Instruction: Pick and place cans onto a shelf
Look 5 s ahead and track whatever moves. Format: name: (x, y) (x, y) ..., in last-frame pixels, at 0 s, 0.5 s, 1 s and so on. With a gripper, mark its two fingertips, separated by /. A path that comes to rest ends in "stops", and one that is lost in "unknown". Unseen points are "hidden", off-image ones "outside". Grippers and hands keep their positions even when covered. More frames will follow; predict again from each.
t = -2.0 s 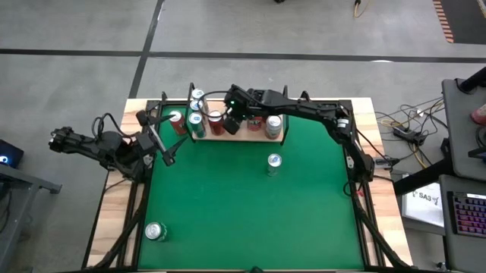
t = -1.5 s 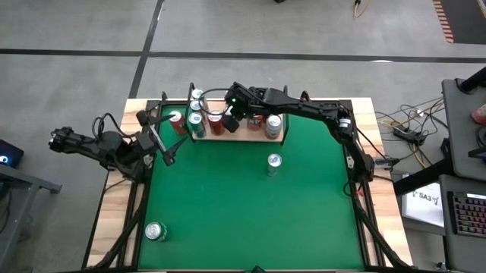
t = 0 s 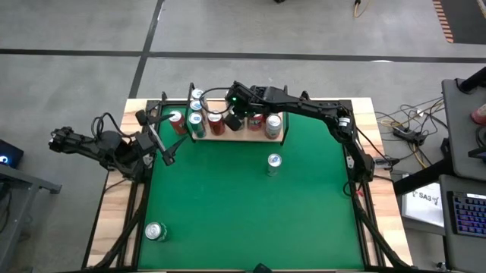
robot's right gripper: (237, 109)/(237, 109) (230, 102)/(230, 102) (232, 93)/(232, 93) (237, 96)/(237, 96) (235, 91)/(235, 91) (231, 93)/(231, 92) (234, 95)/(234, 95) (239, 96)/(239, 96) (239, 96)/(239, 96) (230, 109)/(230, 108) (234, 113)/(234, 113)

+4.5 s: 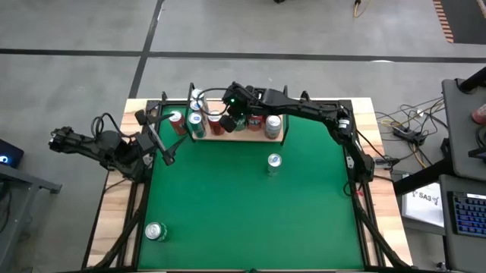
robot's right gripper: (230, 109)/(230, 108) (234, 113)/(234, 113) (236, 114)/(236, 114) (235, 112)/(236, 112) (232, 109)/(232, 109) (216, 110)/(216, 110) (211, 115)/(211, 115) (213, 118)/(213, 118) (215, 116)/(215, 116) (218, 111)/(218, 111) (219, 110)/(220, 110)

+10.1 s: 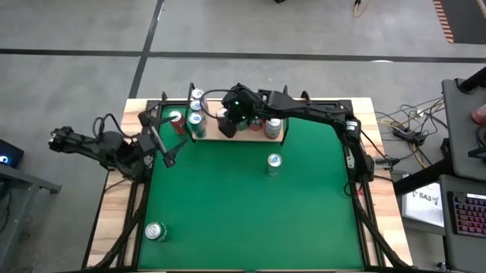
robot's left gripper: (179, 118)/(190, 138) (198, 137)/(203, 157) (197, 160)/(200, 181) (187, 172)/(190, 193) (187, 166)/(190, 188) (191, 154)/(193, 176) (192, 144)/(196, 165) (190, 139)/(195, 160) (189, 137)/(195, 158) (189, 138)/(195, 158) (193, 142)/(198, 162)
robot's right gripper: (224, 114)/(224, 114) (232, 138)/(232, 138) (237, 160)/(237, 160) (249, 167)/(249, 166) (271, 163)/(271, 163) (275, 152)/(276, 151) (272, 158)/(278, 151) (270, 160)/(281, 150) (269, 166)/(280, 155) (269, 166)/(279, 156) (269, 165)/(276, 157)

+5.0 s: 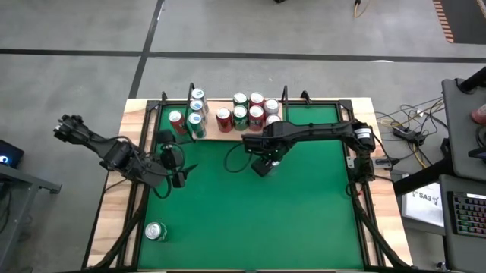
slim silver and blue can: (273, 165) (244, 158) (224, 159) (221, 158) (220, 154) (219, 151) (214, 145) (207, 139) (202, 133) (203, 132) (205, 129)
robot's left gripper: (193, 142)/(198, 162) (206, 155)/(211, 175) (213, 154)/(217, 173) (217, 155)/(221, 173) (218, 156)/(221, 168) (216, 150)/(220, 159) (210, 133)/(217, 142) (202, 132)/(209, 140) (201, 130)/(208, 138) stops
robot's right gripper: (269, 165)/(276, 157) (240, 165)/(245, 156) (226, 161)/(229, 151) (225, 162)/(227, 151) (225, 163)/(227, 151) (224, 163)/(226, 146) (223, 143)/(229, 121) (209, 141)/(216, 121) (196, 135)/(205, 116) (197, 131)/(203, 120) (197, 131)/(203, 119)

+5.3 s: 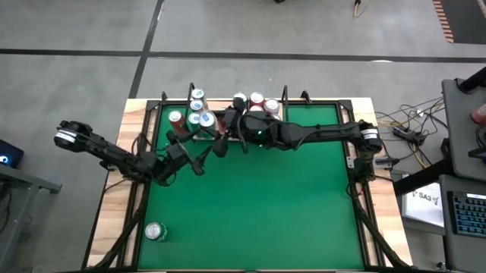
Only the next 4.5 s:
slim silver and blue can: (208, 125) (228, 121) (221, 132) (213, 143) (208, 139) (210, 136) (211, 134) stops
robot's left gripper: (200, 131)/(211, 145) (206, 137)/(213, 154) (196, 126)/(203, 145) (181, 129)/(185, 149) (175, 125)/(182, 143) (168, 118)/(176, 136) stops
robot's right gripper: (203, 124)/(208, 112) (222, 120)/(227, 108) (231, 132)/(236, 120) (210, 143)/(212, 131) (204, 139)/(206, 128) (205, 135)/(209, 125) (205, 131)/(211, 121) stops

